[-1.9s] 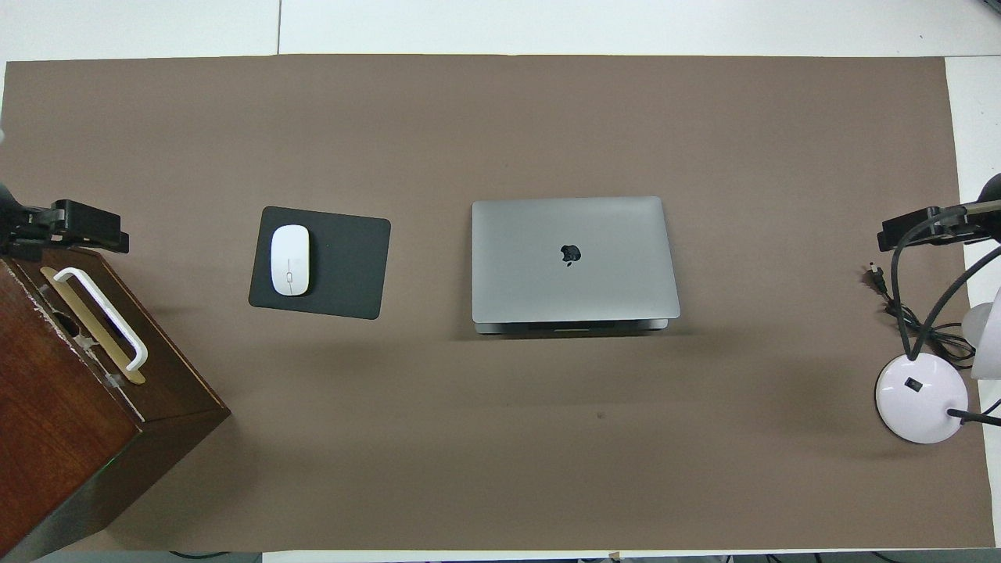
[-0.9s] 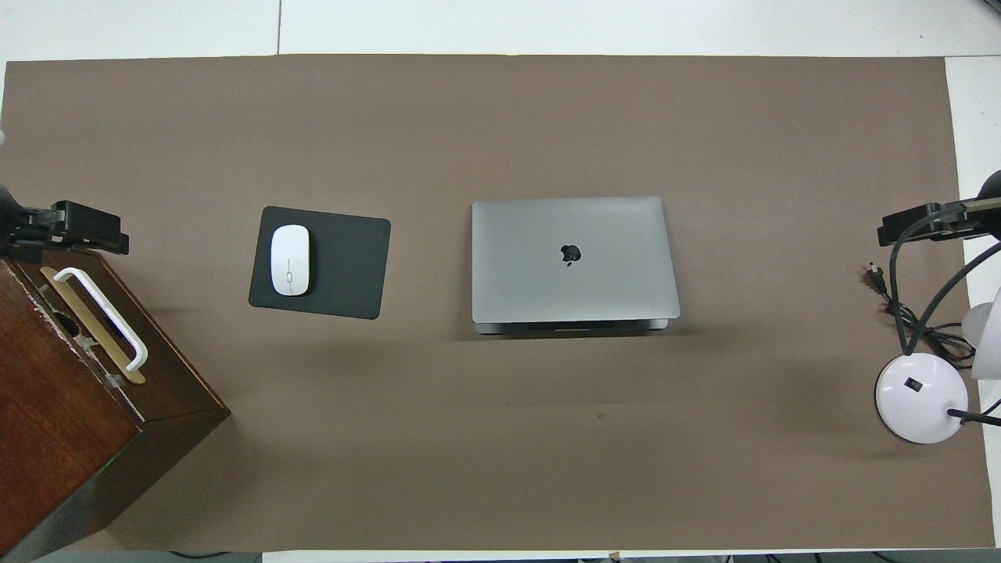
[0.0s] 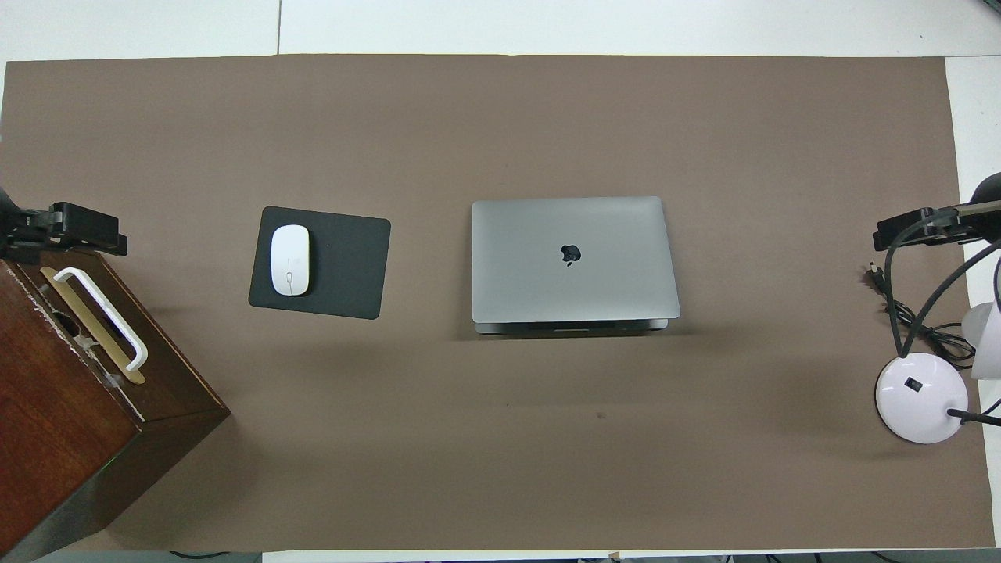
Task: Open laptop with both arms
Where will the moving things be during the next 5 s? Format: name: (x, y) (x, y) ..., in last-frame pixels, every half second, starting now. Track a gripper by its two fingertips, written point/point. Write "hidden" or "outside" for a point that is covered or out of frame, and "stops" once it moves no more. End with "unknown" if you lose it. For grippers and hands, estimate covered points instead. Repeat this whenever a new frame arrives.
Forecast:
robot's left gripper: (117, 245)/(34, 254) (109, 248)/(54, 254) (86, 251)/(85, 252) (149, 225)/(148, 225) (236, 223)/(235, 223) (301, 255)/(300, 254) (350, 311)/(349, 311) (391, 343)/(391, 342) (435, 350)/(434, 350) (453, 349)/(452, 348) (470, 334)/(469, 333)
robot's right gripper: (958, 234)/(880, 240) (959, 233)/(881, 239) (966, 226)/(888, 232) (959, 215)/(887, 219) (890, 219)/(835, 211) (848, 226)/(804, 210) (797, 223)/(752, 207) (744, 220)/(699, 197) (687, 233)/(643, 207) (654, 266)/(609, 241) (632, 286)/(587, 260)

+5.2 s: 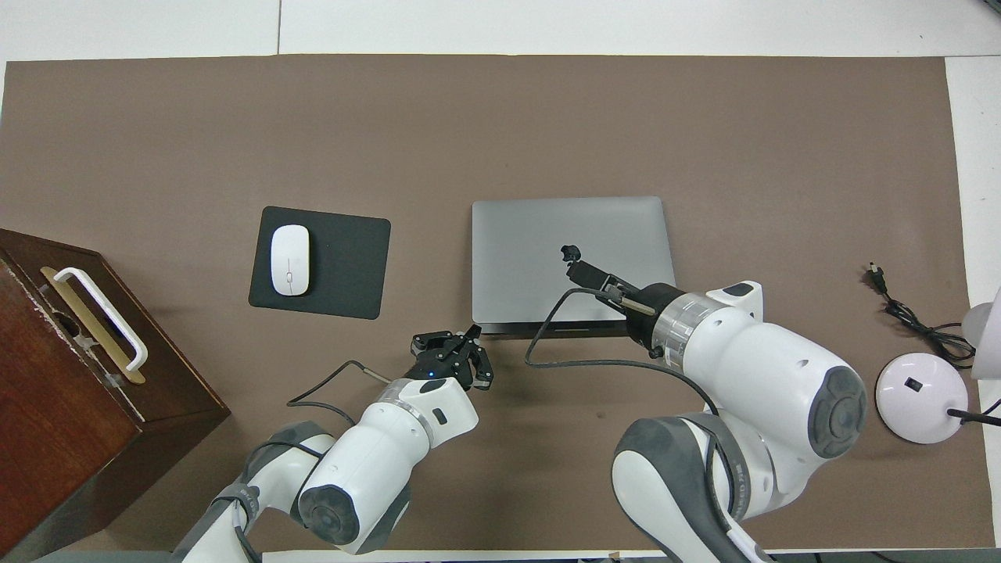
robot's right gripper: (618, 294)/(573, 268) (594, 303)/(550, 278) (590, 310)/(546, 287) (578, 325)/(535, 301) (569, 349)/(526, 326) (579, 363)/(536, 340) (581, 365)/(538, 342) (582, 366)/(540, 342) (584, 361)/(542, 337) (586, 341)/(545, 315) (586, 324)/(546, 296)

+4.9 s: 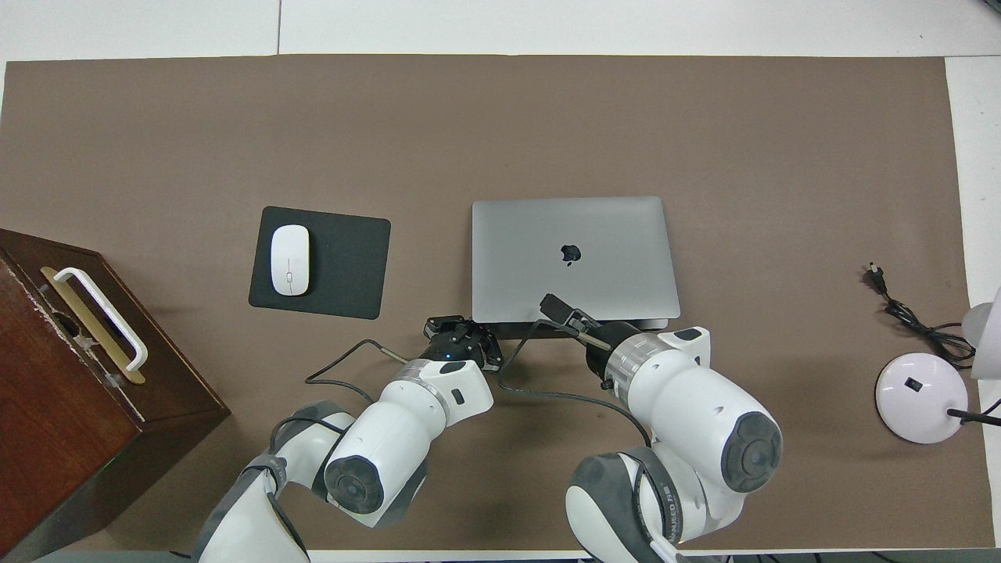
robot's right gripper: (586, 327)/(546, 300) (587, 312)/(546, 283) (573, 324)/(531, 297) (569, 351)/(527, 324) (584, 322)/(542, 294) (587, 292)/(545, 263) (587, 276)/(543, 246) (598, 247)/(551, 219) (609, 225)/(558, 200) (620, 206)/(566, 182) (624, 194)/(568, 173)

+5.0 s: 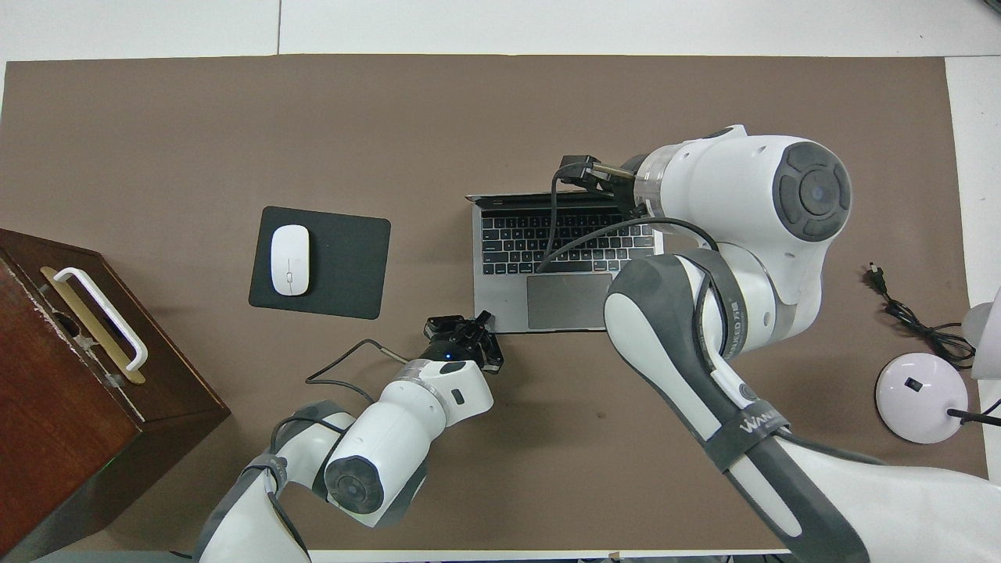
silver laptop: (572, 261) (573, 250) (574, 241) stops
robot's left gripper: (487, 313)/(486, 313) (487, 313)/(487, 313) (487, 313)/(487, 313) (487, 313)/(486, 313) (487, 313)/(486, 313) (488, 311)/(488, 311) (497, 299)/(496, 299) (483, 291)/(483, 290) (440, 290)/(440, 290) (382, 286)/(351, 285) (302, 269)/(224, 272)
robot's right gripper: (626, 192)/(570, 171) (644, 173)/(585, 155) (666, 155)/(607, 140) (680, 144)/(620, 131) (707, 158)/(646, 151) (796, 175)/(729, 175) (950, 203)/(873, 210) (955, 242)/(879, 246) (946, 239)/(870, 243) stops

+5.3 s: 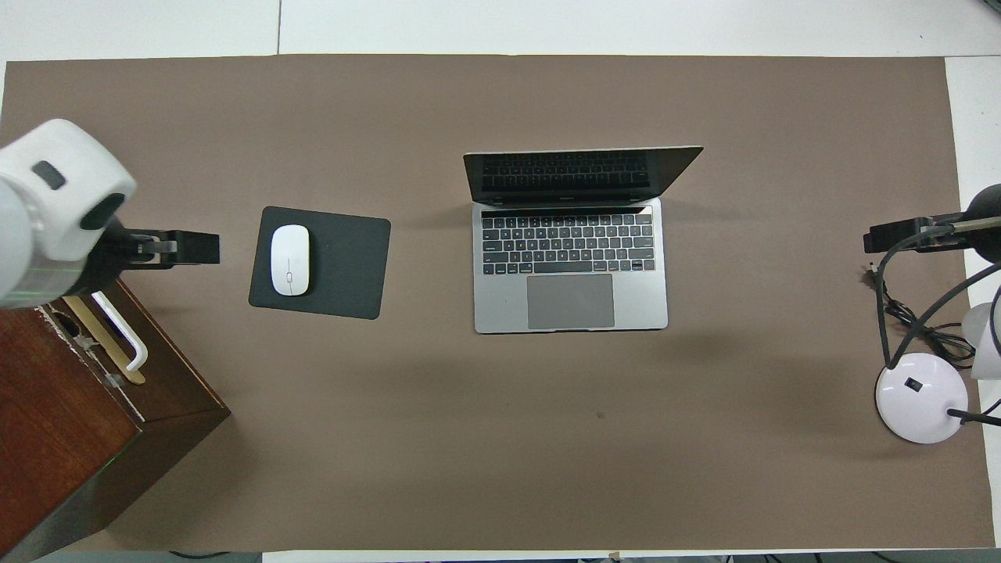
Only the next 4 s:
robot's left gripper: (211, 251)/(124, 254) (56, 249)/outside (4, 273)/outside (36, 289)/outside (67, 284)/outside (64, 276)/outside (63, 264)/outside (73, 276)/outside (75, 282)/outside

